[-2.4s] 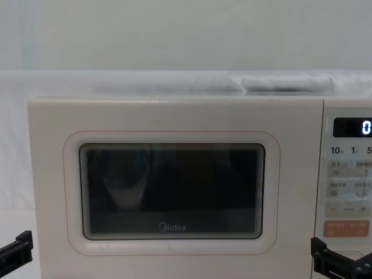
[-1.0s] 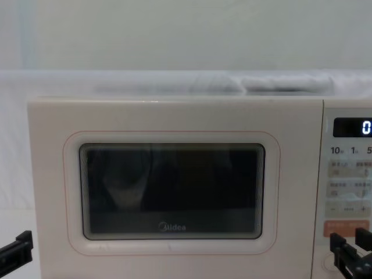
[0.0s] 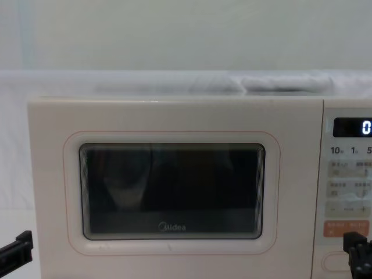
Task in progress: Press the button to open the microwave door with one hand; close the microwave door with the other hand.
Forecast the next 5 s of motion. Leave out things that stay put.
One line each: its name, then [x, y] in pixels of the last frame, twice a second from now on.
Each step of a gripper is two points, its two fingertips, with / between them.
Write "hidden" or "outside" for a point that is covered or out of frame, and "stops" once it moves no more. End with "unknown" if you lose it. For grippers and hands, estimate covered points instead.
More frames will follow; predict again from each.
right gripper: [348, 241]/[354, 239] [348, 235]/[355, 233] [358, 227]/[362, 226] [368, 227]/[369, 226] [358, 244]/[361, 242] [348, 260]/[353, 259] [342, 263]/[348, 262] [341, 263]/[347, 262] [340, 263]/[346, 261] [339, 262]/[345, 261] [337, 261]/[343, 260]

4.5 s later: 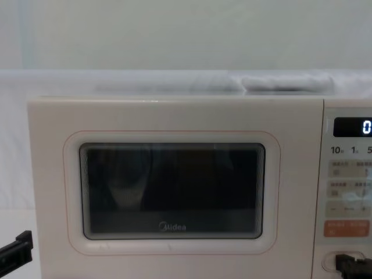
cream microwave door with window: [174, 190] [174, 190] [173, 191] [176, 195] [106, 198] [38, 197] [27, 196] stops
right gripper: [339, 262]/[345, 261] [337, 261]/[343, 260] [333, 260]/[339, 258] [331, 259]/[337, 258] [337, 261]/[343, 259] [342, 260]/[347, 258] [345, 258]/[350, 257] [353, 229]/[359, 228] outside outside outside

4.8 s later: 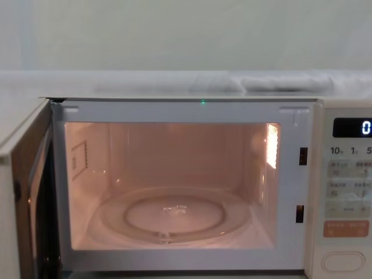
cream microwave door with window: [27, 196] [27, 196] [27, 196] [27, 196] [27, 196] [27, 196] [27, 196] [27, 196] [27, 196] [28, 196] [115, 198]

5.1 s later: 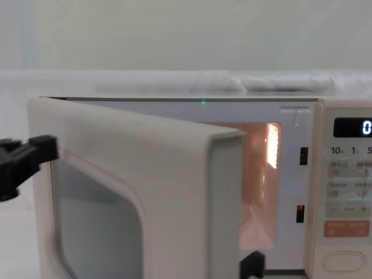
cream microwave door with window: [136, 199] [174, 197] [183, 195] [186, 194] [184, 192] [181, 191] [179, 191] [178, 190] [177, 190] [175, 189] [173, 189]
left gripper: [55, 148]/[48, 144] [134, 144]/[127, 140] [195, 146]/[188, 142] [221, 138]/[214, 136] [223, 127]/[216, 125] [216, 124]/[209, 122] [217, 120]/[210, 119] [244, 118]/[236, 116] [257, 118]/[250, 116] [257, 117]/[250, 115] [264, 117]/[257, 115]

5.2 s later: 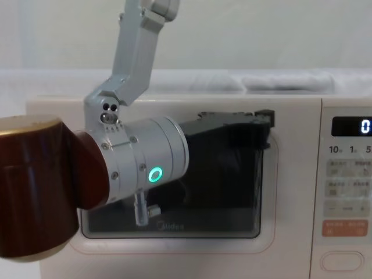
left gripper: [272, 119]/[265, 117] [291, 139]/[284, 136] [234, 155]/[226, 152] [163, 170]/[155, 166] outside outside outside outside outside outside [2, 259]/[0, 257]

